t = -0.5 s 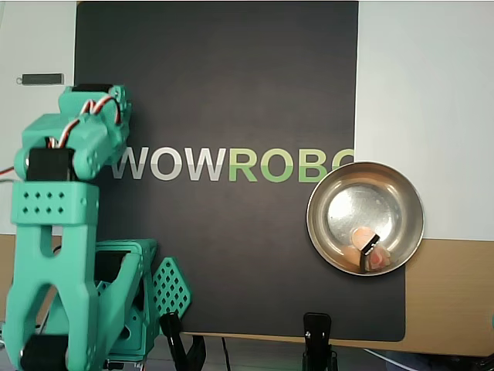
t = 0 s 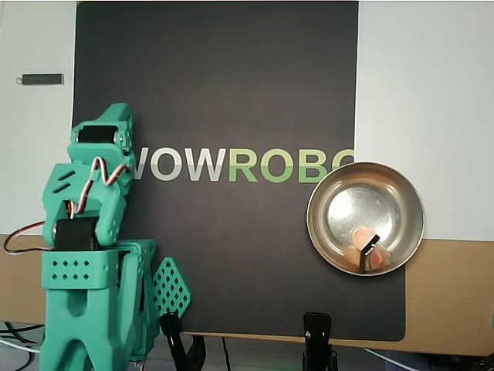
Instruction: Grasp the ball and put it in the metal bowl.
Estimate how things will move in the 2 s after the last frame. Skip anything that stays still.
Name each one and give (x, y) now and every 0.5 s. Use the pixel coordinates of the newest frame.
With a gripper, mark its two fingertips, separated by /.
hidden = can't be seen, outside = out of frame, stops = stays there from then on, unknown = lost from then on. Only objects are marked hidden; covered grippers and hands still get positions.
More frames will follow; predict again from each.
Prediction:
green robot gripper: (130, 105)/(125, 104) (136, 114)/(132, 111) (142, 122)/(139, 119) stops

